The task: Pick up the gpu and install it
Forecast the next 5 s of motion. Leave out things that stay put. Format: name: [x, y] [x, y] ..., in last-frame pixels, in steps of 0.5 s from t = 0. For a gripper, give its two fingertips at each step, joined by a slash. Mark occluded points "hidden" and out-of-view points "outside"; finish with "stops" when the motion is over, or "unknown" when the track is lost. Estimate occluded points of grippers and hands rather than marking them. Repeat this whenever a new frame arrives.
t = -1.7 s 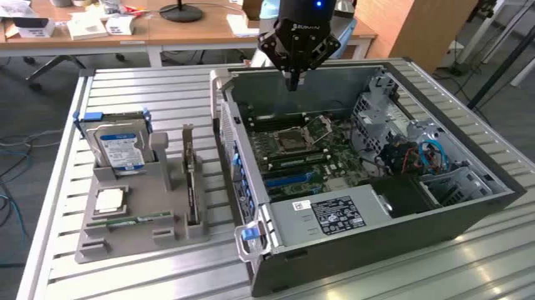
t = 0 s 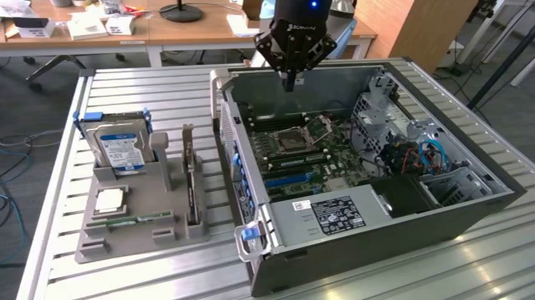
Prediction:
gripper: [286, 88]/[286, 88] [277, 89]/[277, 89] [265, 91]/[265, 91] [253, 92]/[253, 92] [240, 94]/[240, 94] [228, 96]/[228, 96] [217, 97]/[216, 97] [207, 99]/[206, 99] [198, 101]/[197, 101] [190, 102]/[190, 102] [189, 102]/[189, 102]

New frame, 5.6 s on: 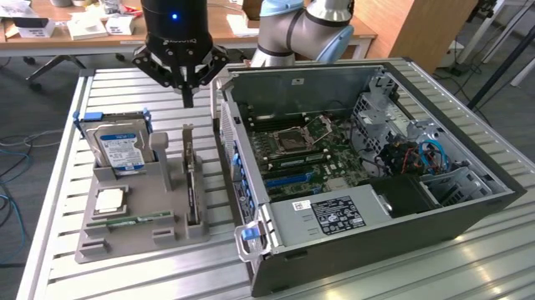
gripper: [187, 103]/[187, 103] [184, 107]/[184, 107] [183, 113]/[183, 113] [183, 119]/[183, 119] [183, 124]/[183, 124] [183, 129]/[182, 129] [182, 131]/[182, 131] [182, 131]/[182, 131] [182, 131]/[182, 131] [183, 131]/[181, 131] [191, 130]/[173, 131]

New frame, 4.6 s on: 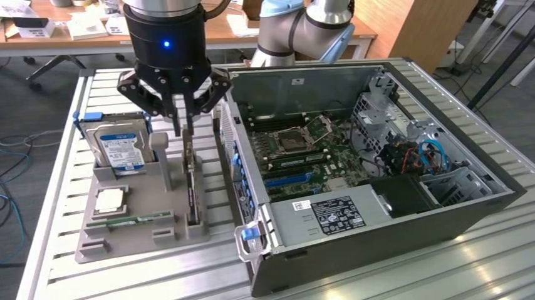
gripper: [186, 131]/[179, 131] [192, 130]/[172, 131] [196, 130]/[169, 131] [196, 134]/[169, 135] [196, 138]/[170, 140] [197, 142]/[171, 144] [197, 146]/[172, 148] [198, 150]/[173, 152] [198, 154]/[174, 156] [198, 158]/[174, 160] [199, 161]/[175, 163]

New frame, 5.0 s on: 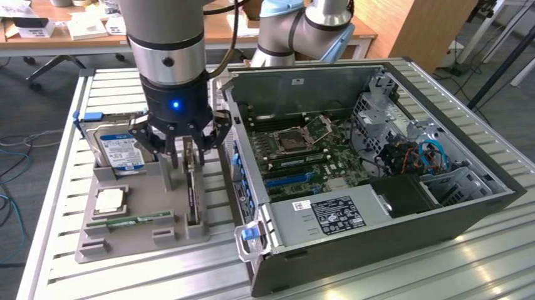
gripper: [199, 161]/[175, 163] [199, 165]/[176, 167] [199, 168]/[176, 170] [200, 172]/[177, 174] [200, 175]/[178, 177] [200, 178]/[178, 180] [201, 181]/[179, 183] [201, 183]/[179, 186] stops

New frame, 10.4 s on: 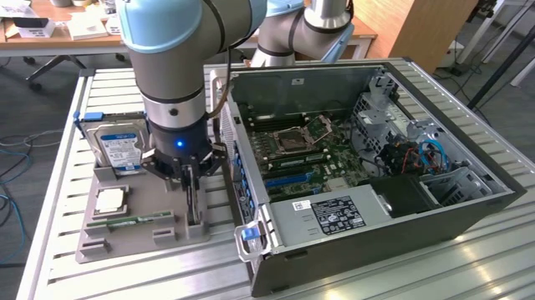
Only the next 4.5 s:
graphics card: [190, 177] [189, 173] [188, 168] [187, 161] [186, 153] [184, 146] [183, 138] [182, 131] [181, 125] [180, 120]
gripper: [194, 185]/[184, 186] [193, 181]/[184, 182] [192, 176]/[183, 177] [191, 168]/[181, 168] [190, 159]/[180, 160] [189, 149]/[178, 150] [188, 139]/[176, 140] [186, 129]/[174, 129] [185, 122]/[173, 123] [184, 114]/[172, 115]

